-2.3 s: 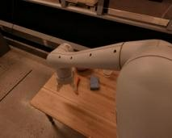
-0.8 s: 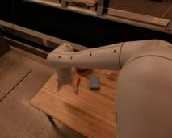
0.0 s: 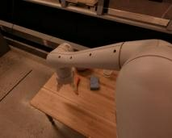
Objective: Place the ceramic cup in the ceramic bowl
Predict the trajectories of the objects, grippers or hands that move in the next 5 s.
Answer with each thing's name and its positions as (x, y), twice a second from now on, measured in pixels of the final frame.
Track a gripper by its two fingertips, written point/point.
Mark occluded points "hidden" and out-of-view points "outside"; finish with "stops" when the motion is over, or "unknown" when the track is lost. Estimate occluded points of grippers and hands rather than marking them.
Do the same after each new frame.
robot's right gripper: (60, 91)/(77, 89) (63, 81)/(79, 82) (71, 75)/(87, 77) (82, 73)/(98, 77) (96, 73)/(112, 79) (102, 72)/(118, 79) (108, 67)/(123, 74) (112, 60)/(126, 66) (109, 61)/(123, 67) (110, 61)/(124, 68) (110, 66)/(123, 72)

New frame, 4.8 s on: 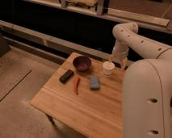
white ceramic cup: (108, 69) (108, 69) (108, 69) (107, 70) (108, 58) (103, 47) (89, 45) (83, 48) (82, 54) (81, 57) (81, 59)
robot's right gripper: (110, 64)/(123, 70) (110, 68)/(122, 74) (108, 71)/(119, 76) (111, 71)/(113, 72) (113, 60)/(114, 60) (109, 49)/(110, 49) (95, 46)/(96, 46) (85, 51)/(86, 51) (87, 56)/(88, 56) (86, 59)/(87, 59) (86, 60)/(87, 61)

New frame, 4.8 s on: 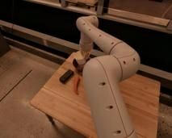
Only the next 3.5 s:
white ceramic cup: (81, 59) (82, 60) (81, 60) (81, 61) (82, 62) stops
robot's right gripper: (85, 60)/(86, 60) (87, 61)/(88, 61) (86, 62)/(87, 62) (82, 62)/(90, 63) (80, 61)/(93, 63) (80, 60)/(94, 63) (80, 56)/(94, 58) (82, 48)/(96, 52)

